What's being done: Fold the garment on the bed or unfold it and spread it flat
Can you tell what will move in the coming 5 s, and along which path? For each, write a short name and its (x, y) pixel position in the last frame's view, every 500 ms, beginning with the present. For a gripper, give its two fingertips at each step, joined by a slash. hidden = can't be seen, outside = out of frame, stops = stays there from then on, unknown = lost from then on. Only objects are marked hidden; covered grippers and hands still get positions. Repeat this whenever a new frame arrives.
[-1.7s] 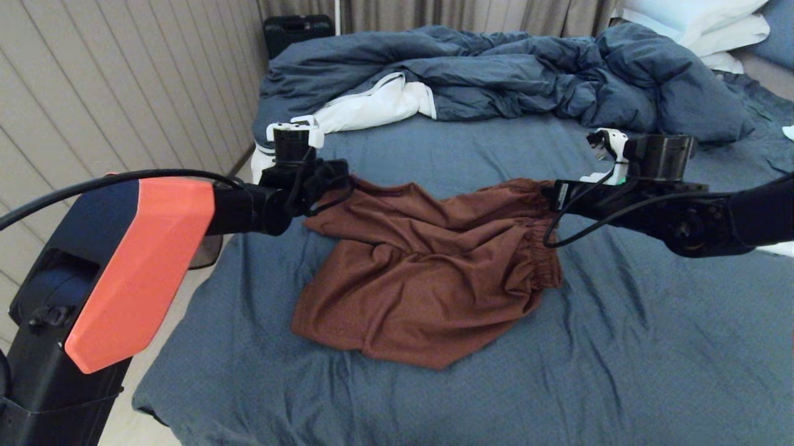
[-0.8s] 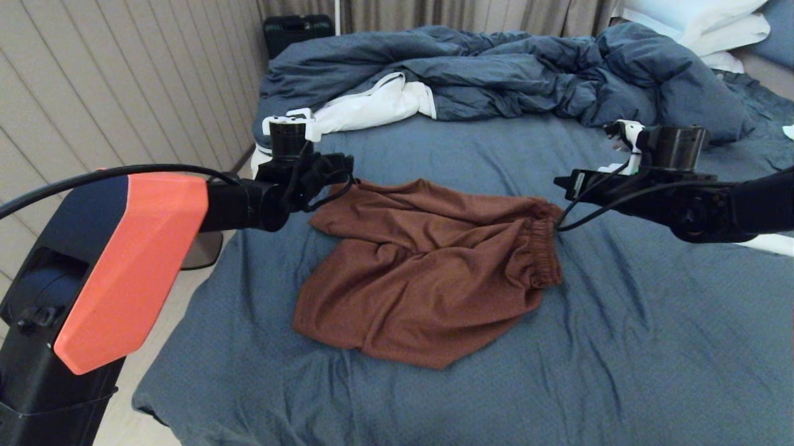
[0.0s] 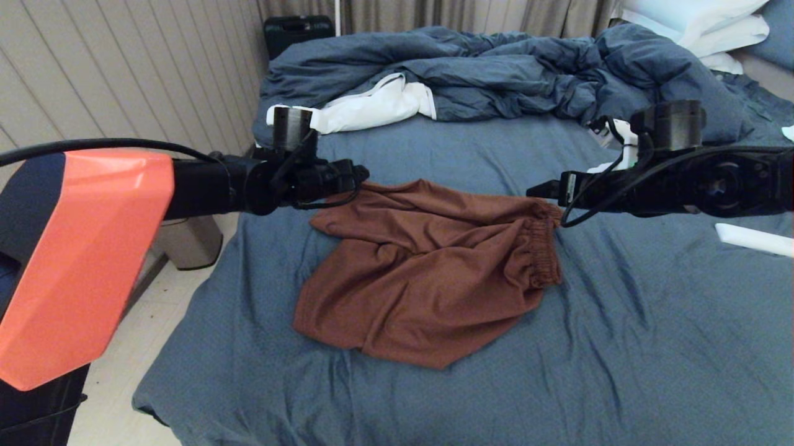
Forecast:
robot's left gripper: (321, 187)/(367, 177) (318, 216)/(341, 209) (296, 274)/(297, 274) (279, 297)/(280, 297) (277, 301)/(278, 301) (275, 303)/(277, 303) (275, 303)/(276, 303) (275, 305)/(277, 305) stops
robot's right gripper: (529, 194)/(570, 199) (539, 205)/(548, 205) (552, 230)/(554, 230) (574, 274)/(575, 274) (566, 276)/(567, 276) (561, 279)/(563, 279) (544, 273)/(571, 273) (526, 281)/(563, 281) (519, 279)/(560, 281) (530, 277)/(545, 278) (534, 274)/(537, 275)

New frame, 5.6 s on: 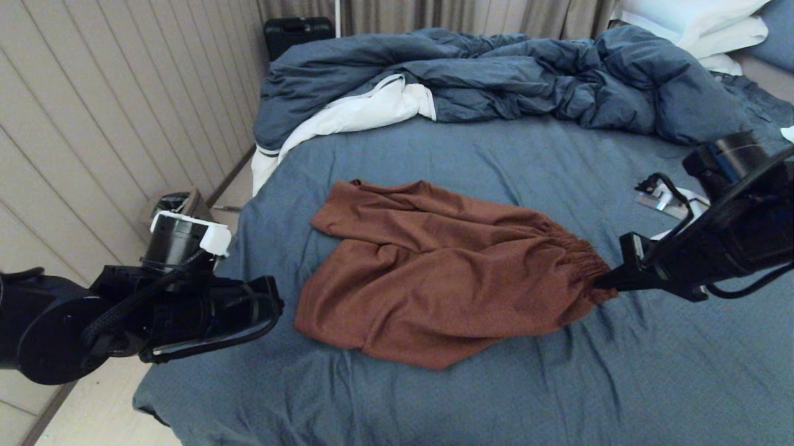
brown shorts: (438, 275) (462, 283) (486, 291) (494, 295) stops
robot's left gripper: (278, 311)/(279, 310) (278, 312)/(279, 312) (279, 314)/(280, 313) (280, 314)/(281, 313) (280, 314)/(282, 314) (288, 322)/(289, 322) (306, 329)/(307, 329) (317, 312)/(318, 312) (338, 310)/(339, 310) (361, 329)/(362, 329) (373, 344)/(374, 344)
robot's right gripper: (599, 290)/(602, 291) (649, 325)/(652, 326) (671, 329)/(674, 330) (656, 333)/(681, 340) (658, 307)/(704, 320) (653, 272)/(674, 275) (531, 278)/(532, 278) (434, 313)/(435, 312) (394, 322)/(395, 321) (384, 307)/(386, 307) (383, 288)/(384, 287)

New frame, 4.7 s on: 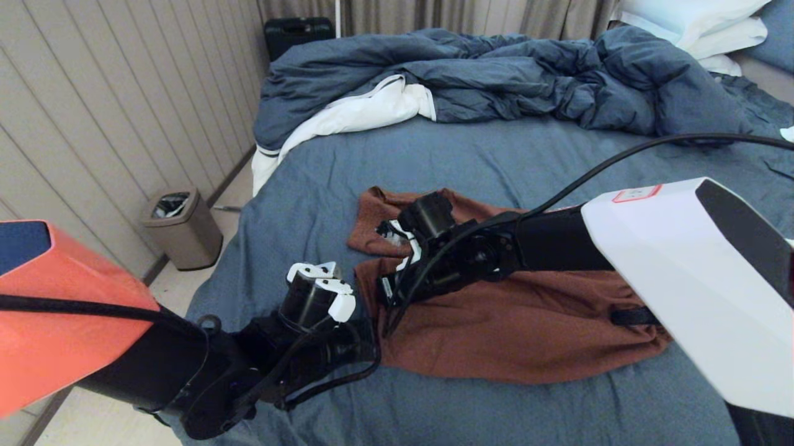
robot's left gripper: (366, 335)/(367, 335) (376, 350)/(377, 350) (378, 357)/(379, 357) (376, 353)/(377, 353) (369, 343)/(370, 343) (355, 346)/(356, 346) (353, 340)/(354, 339) (371, 348)/(372, 348) (378, 354)/(379, 353) (395, 374)/(396, 374) (406, 396)/(407, 395)
robot's right gripper: (383, 300)/(384, 300) (385, 276)/(387, 276) (399, 256)/(400, 256) (401, 252)/(403, 252) (403, 243)/(405, 243) (396, 261)/(397, 261) (389, 283)/(390, 283) (383, 296)/(384, 296) (381, 295)/(383, 294) (374, 278)/(375, 278) (375, 273)/(377, 273)

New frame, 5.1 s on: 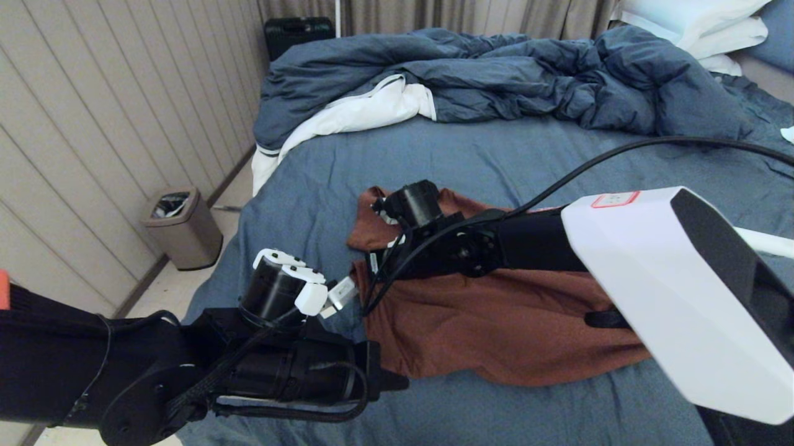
robot's left gripper: (403, 389)/(405, 389) (371, 352)/(372, 351) (311, 307)/(312, 306) (225, 263)/(226, 262) (45, 355)/(47, 355) outside outside outside outside stops
robot's right gripper: (376, 269)/(378, 269) (401, 226)/(402, 225) (464, 192)/(465, 192) (531, 193)/(533, 193) (758, 307)/(760, 306) outside outside outside outside outside outside

